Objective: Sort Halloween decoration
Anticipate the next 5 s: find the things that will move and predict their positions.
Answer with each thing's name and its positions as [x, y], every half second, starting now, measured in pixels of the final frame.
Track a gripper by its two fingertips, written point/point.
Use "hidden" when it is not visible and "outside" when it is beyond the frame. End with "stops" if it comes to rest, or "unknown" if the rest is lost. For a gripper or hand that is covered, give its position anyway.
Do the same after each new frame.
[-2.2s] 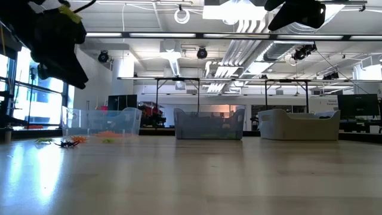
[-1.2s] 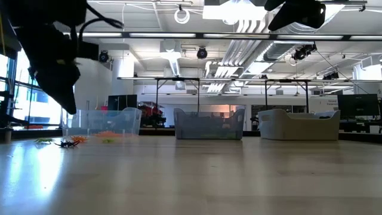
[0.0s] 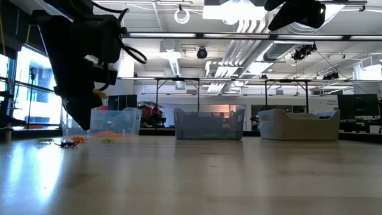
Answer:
robot's left gripper: [85, 119]/[89, 127] [78, 132]/[82, 140] [82, 133]/[85, 140] [83, 137]/[84, 139] [90, 118]/[90, 118] [80, 121]/[81, 122] [80, 134]/[83, 139] [81, 139]/[84, 142] [83, 139]/[84, 139] [85, 115]/[85, 115] [92, 87]/[92, 87]

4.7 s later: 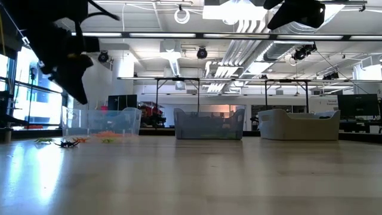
robot's left gripper: [86, 101]/[86, 101] [97, 85]/[97, 85] [114, 94]/[114, 94] [112, 108]/[113, 109] [112, 117]/[113, 117] [112, 117]/[113, 117] [107, 108]/[110, 110] [101, 87]/[109, 84] [76, 93]/[82, 90] [76, 116]/[84, 121] [82, 136]/[91, 141]

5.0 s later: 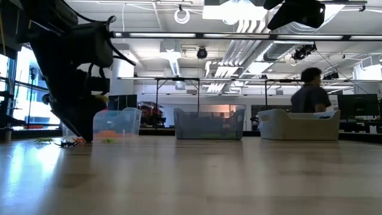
orange toy spider: [81, 140] [83, 140] [78, 141] [76, 141] [76, 141] [77, 135] [78, 126] [79, 131] [81, 140] [81, 140] [84, 140]
robot's left gripper: [82, 136]/[91, 141] [83, 144]/[90, 146] [82, 140]/[90, 142] [72, 141]/[81, 143] [75, 144]/[79, 145] [79, 143]/[79, 143] [84, 125]/[84, 125] [97, 92]/[97, 92] [87, 112]/[87, 112] [80, 136]/[81, 136] [84, 138]/[90, 142]

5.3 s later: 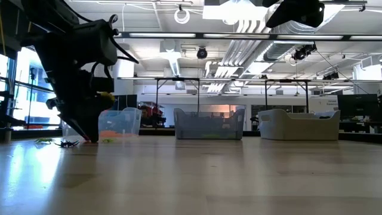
orange toy spider: [89, 140] hidden hidden hidden [108, 132] [108, 132] [108, 132] [108, 132] hidden hidden hidden
green toy spider: [108, 141] [108, 141] [108, 141] [108, 141] [108, 141] [108, 141] [108, 141] [108, 141] [110, 141] [116, 140] [121, 139]
robot's left gripper: [85, 143]/[91, 147] [91, 145]/[91, 145] [103, 96]/[103, 96] [112, 98]/[112, 98] [116, 107]/[120, 108] [123, 98]/[129, 98] [114, 89]/[118, 87] [109, 126]/[116, 129] [105, 141]/[115, 145] [111, 145]/[115, 146] [116, 145]/[116, 145]

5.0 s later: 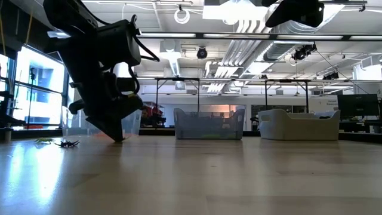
green toy spider: [121, 139] hidden hidden [205, 107] [205, 107] [206, 113] [207, 122] [207, 132] [208, 136] stops
robot's left gripper: [116, 145]/[116, 145] [134, 122]/[134, 122] [179, 89]/[179, 89] [201, 103]/[201, 103] [204, 108]/[204, 108] [199, 110]/[204, 110] [199, 110]/[207, 110] [190, 95]/[197, 94] [128, 84]/[135, 82] [75, 110]/[83, 105] [49, 133]/[62, 131]

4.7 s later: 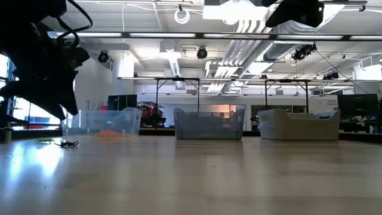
green toy spider: [44, 141] [44, 141] [44, 141] [47, 141] [54, 133] [68, 115] hidden hidden [196, 122] [198, 130] [200, 136]
robot's left gripper: [66, 118]/[76, 114] [43, 135]/[56, 133] [44, 139]/[56, 138] [48, 144]/[58, 145] [54, 144]/[54, 144] [70, 123]/[71, 123] [142, 78]/[142, 78] [189, 94]/[190, 94] [197, 98]/[203, 96] [195, 100]/[203, 97] [147, 90]/[154, 86]

